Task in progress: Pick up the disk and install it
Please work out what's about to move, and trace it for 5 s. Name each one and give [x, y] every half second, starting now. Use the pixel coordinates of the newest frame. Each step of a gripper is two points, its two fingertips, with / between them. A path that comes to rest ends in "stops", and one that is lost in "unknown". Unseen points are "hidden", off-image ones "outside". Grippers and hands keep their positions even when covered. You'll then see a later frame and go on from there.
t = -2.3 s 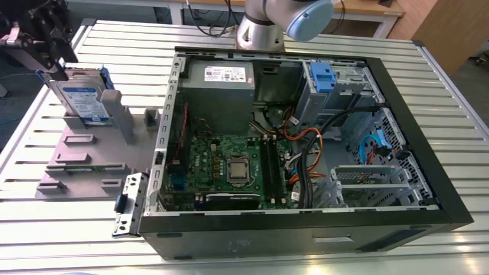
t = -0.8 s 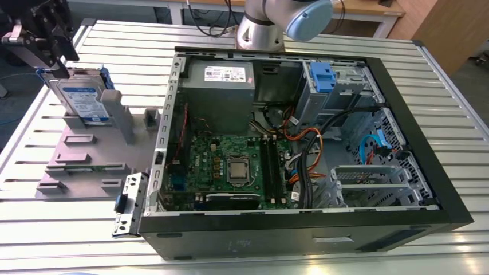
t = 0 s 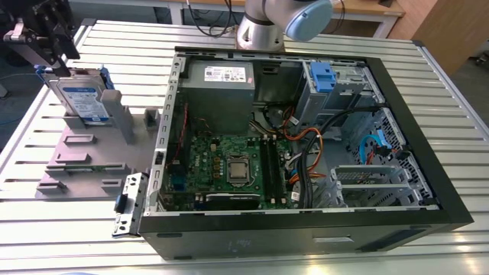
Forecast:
gripper: [75, 59]/[66, 76] [74, 59]/[65, 75] [70, 59]/[60, 75] [68, 60]/[59, 76] [67, 61]/[59, 77] [67, 62]/[59, 78] [67, 64]/[59, 80] stops

